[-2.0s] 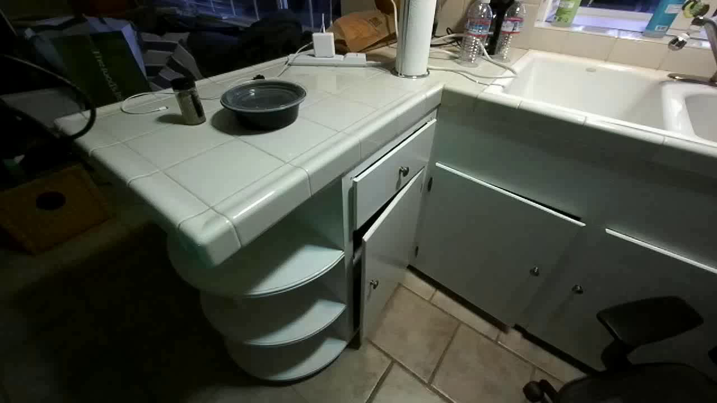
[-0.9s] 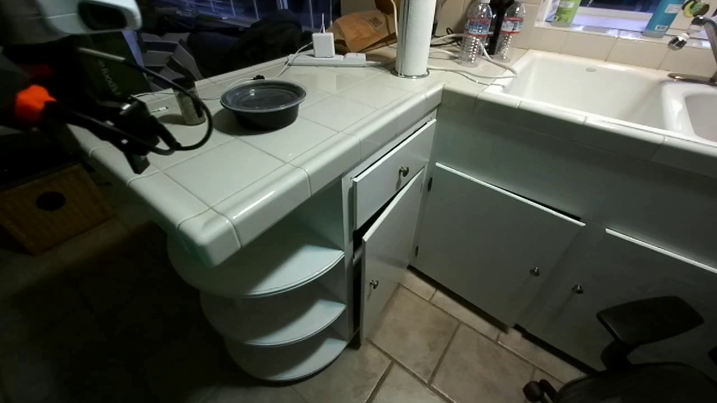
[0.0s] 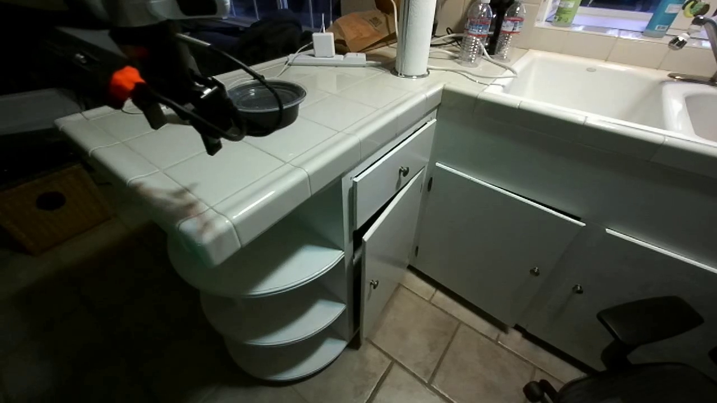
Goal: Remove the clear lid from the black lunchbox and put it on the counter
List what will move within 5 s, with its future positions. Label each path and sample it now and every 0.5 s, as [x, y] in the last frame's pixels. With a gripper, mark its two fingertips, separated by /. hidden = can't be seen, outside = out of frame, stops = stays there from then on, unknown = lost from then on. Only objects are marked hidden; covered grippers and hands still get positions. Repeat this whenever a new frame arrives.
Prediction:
gripper: [214, 150]/[162, 128] [289, 141]/[247, 116] [321, 118]/[285, 97] [315, 108]/[293, 92] [311, 103]/[294, 88] [306, 104]/[290, 90] [299, 104]/[294, 99] stops

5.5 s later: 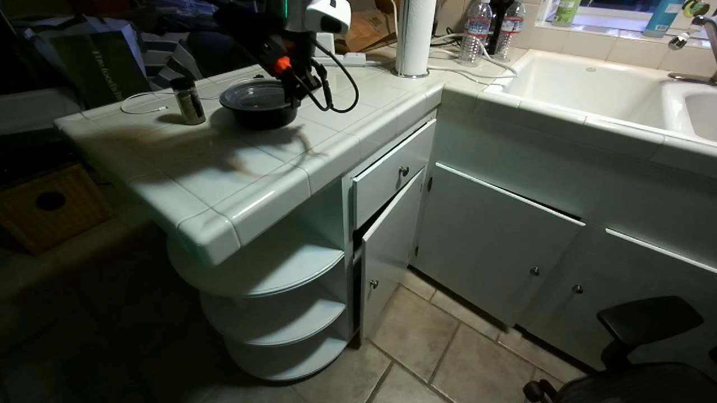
clear plastic lid: [260, 94] [259, 92] [257, 89] [262, 91] [266, 92] [273, 77] [285, 35] [312, 33] [317, 48] [321, 48] [329, 60]
gripper: [296, 107]/[291, 102] [296, 109]/[291, 104] [293, 108]/[292, 108] [295, 102]/[294, 102] [296, 87]/[296, 87] [292, 55]/[292, 54] [301, 10]/[301, 9] [332, 20]/[332, 19] [336, 38]/[336, 37] [339, 35]/[339, 35] [347, 45]/[347, 44]

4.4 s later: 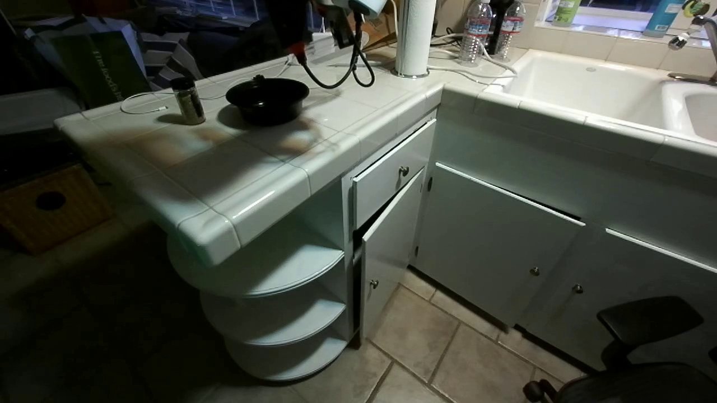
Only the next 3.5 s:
clear plastic lid: [319, 46] [328, 56] [333, 73] [336, 85] [337, 91] stops
gripper: [337, 36]/[337, 35] [346, 43]/[345, 42] [345, 56]/[345, 55] [350, 73]/[350, 73] [354, 85]/[348, 69] [362, 60]/[339, 31] [332, 18]/outside [317, 18]/[276, 2]

